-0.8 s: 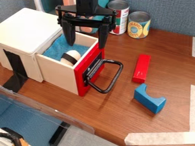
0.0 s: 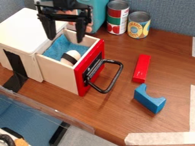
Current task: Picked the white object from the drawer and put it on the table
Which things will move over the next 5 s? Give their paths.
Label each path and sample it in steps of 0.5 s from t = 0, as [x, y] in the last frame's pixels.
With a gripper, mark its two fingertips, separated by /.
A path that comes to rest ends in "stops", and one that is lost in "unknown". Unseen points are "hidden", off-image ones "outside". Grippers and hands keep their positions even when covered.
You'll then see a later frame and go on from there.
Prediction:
white egg-shaped toy with black band: [70, 59] [70, 59] [70, 59] [70, 59] [70, 59] [70, 59] [71, 59] [73, 60] [74, 59] [73, 53] [99, 53]
wooden drawer with red front and black handle: [73, 63] [73, 63] [73, 63] [73, 63] [73, 63] [73, 63] [73, 63] [76, 64] stops
black robot gripper: [51, 40]/[80, 42] [51, 31]/[72, 41] [55, 33]/[71, 47] [49, 40]/[64, 51] [51, 44]/[66, 55] [53, 48]/[68, 60] [55, 52]/[71, 65] [63, 59]/[76, 67] [63, 58]/[72, 63] [64, 49]/[70, 51] [103, 52]/[107, 53]

